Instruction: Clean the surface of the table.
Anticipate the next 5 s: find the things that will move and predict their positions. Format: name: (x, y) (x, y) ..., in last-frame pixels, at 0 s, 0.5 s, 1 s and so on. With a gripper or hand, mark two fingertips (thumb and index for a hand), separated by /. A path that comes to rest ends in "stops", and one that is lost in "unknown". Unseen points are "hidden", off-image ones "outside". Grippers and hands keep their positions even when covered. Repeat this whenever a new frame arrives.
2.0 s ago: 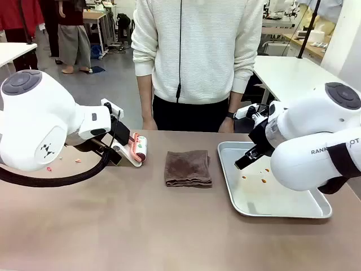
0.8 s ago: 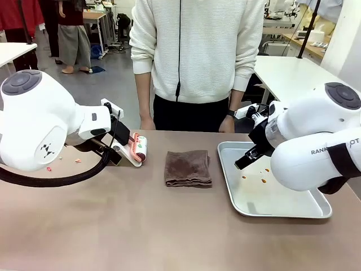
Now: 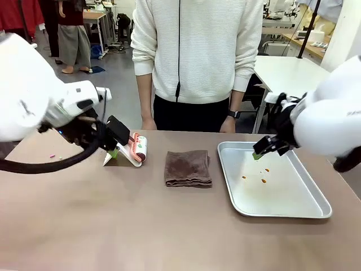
robot's left gripper: (115, 157)/(92, 151) (78, 126)/(58, 128) (18, 126)/(10, 140) outside outside outside (0, 96)/outside (40, 112)/(29, 118) (141, 88)/(125, 96) (147, 86)/(131, 93) (147, 86)/(130, 93)
robot's right gripper: (276, 154)/(253, 157) (299, 143)/(277, 131) outside/(359, 100) outside outside outside (347, 135)/(336, 110) (271, 135)/(251, 120) (241, 147)/(219, 137) stops

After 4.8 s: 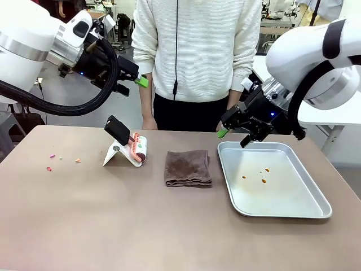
robot's left gripper: (147, 85)/(131, 93) (147, 87)/(130, 94) (124, 112)/(107, 119) (113, 129)/(93, 136) (118, 131)/(97, 141) (118, 136)/(97, 144) (123, 131)/(103, 140) (125, 124)/(105, 136) (125, 124)/(106, 136) (125, 125)/(106, 136) (123, 130)/(113, 136)
robot's right gripper: (241, 146)/(219, 136) (238, 148)/(217, 138) (218, 158)/(194, 149) (215, 166)/(191, 157) (213, 166)/(190, 156) (214, 168)/(191, 158) (212, 172)/(189, 163) (209, 170)/(186, 162) (210, 168)/(187, 162) (210, 168)/(187, 162) (207, 169)/(189, 166)

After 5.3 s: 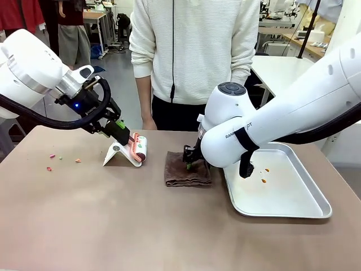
pink lint roller with black handle: (129, 141) (129, 140) (130, 139) (127, 123) (108, 104) (45, 107) (20, 125) (18, 129) stops
folded brown cloth: (188, 168) (188, 168) (188, 168) (191, 162) (199, 145) (270, 139) (320, 129) stops
hand on the left: (156, 135)/(151, 142) (156, 136)/(151, 142) (156, 136)/(151, 142) (156, 136)/(151, 142) (156, 136)/(151, 142) (156, 135)/(151, 141) (158, 133)/(153, 139) (159, 131)/(154, 137) (159, 130)/(154, 136) (146, 120)/(137, 126) (125, 104)/(109, 111)
robot's left gripper: (125, 128)/(111, 136) (121, 131)/(117, 133) (122, 130)/(118, 133) (120, 115)/(116, 118) (92, 97)/(90, 101) (21, 104)/(22, 110) outside outside stops
robot's right gripper: (201, 170)/(195, 169) (199, 169)/(197, 169) (198, 169)/(196, 169) (199, 158)/(197, 157) (208, 134)/(207, 132) (277, 126)/(276, 124) (330, 117)/(330, 115) stops

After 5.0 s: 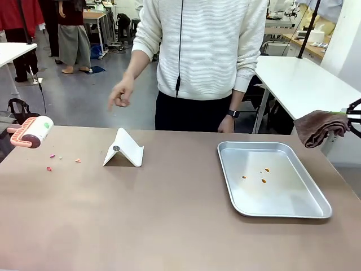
pink lint roller with black handle: (19, 129) (19, 129) (19, 129) (17, 135) (15, 147) (14, 156) (19, 160) (34, 158) (56, 155) (63, 148) (39, 118)
hand on the left: (125, 104)/(109, 111) (120, 103)/(102, 109) (116, 102)/(94, 107) (116, 103)/(94, 107) (114, 105)/(92, 109) (112, 110)/(91, 114) (119, 114)/(104, 118) (131, 123)/(126, 127) (133, 136)/(128, 142) (141, 136)/(136, 142) (149, 133)/(144, 139)
hand on the right: (219, 133)/(224, 139) (221, 132)/(226, 139) (223, 132)/(227, 138) (223, 132)/(228, 138) (222, 132)/(227, 138) (218, 132)/(222, 138) (210, 133)/(215, 139) (209, 134)/(213, 140) (213, 135)/(218, 141) (215, 135)/(219, 141) (218, 133)/(222, 140)
robot's left gripper: outside outside outside outside outside outside outside (11, 155)/(9, 159) (41, 152)/(38, 155) (52, 151)/(50, 154) (15, 111)/(15, 117)

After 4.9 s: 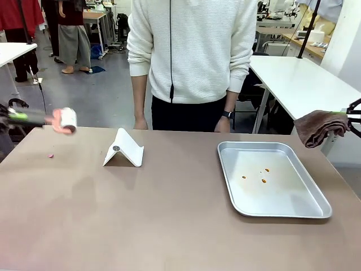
pink lint roller with black handle: (46, 119) (8, 111) hidden hidden hidden hidden (15, 158) (17, 155) (19, 152) (35, 150) (31, 137)
hand on the left: (147, 133)/(142, 139) (159, 132)/(154, 138) (163, 132)/(158, 138) stops
hand on the right: (216, 134)/(221, 140) (224, 131)/(228, 138) (228, 132)/(232, 139) (229, 134)/(233, 140) (228, 134)/(232, 140) stops
robot's left gripper: (30, 122)/(29, 127) outside outside outside outside outside outside outside outside (13, 149)/(11, 153) (33, 143)/(31, 147)

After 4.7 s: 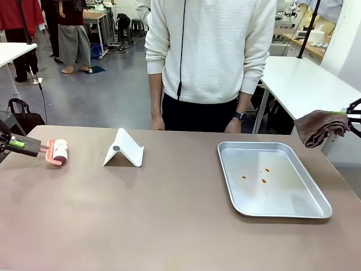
pink lint roller with black handle: (42, 149) (24, 128) (7, 108) (0, 125) (0, 143) stops
folded brown cloth: (319, 128) (319, 128) (319, 128) (319, 128) (319, 128) (315, 133) (310, 140) (305, 147) (296, 161) (287, 174) (278, 187)
pink scrap: hidden hidden (2, 94) (5, 124) (7, 144) stops
robot's left gripper: (22, 147)/(20, 151) (37, 133)/(36, 138) outside outside outside outside stops
robot's right gripper: (330, 116)/(330, 114) (330, 116)/(330, 114) (330, 116)/(330, 114) (330, 116)/(330, 114) (330, 116)/(330, 114) (330, 116)/(330, 114) (330, 117)/(330, 115) (311, 135)/(310, 134) (305, 150)/(304, 149) (291, 167)/(290, 166) (274, 187)/(273, 186)

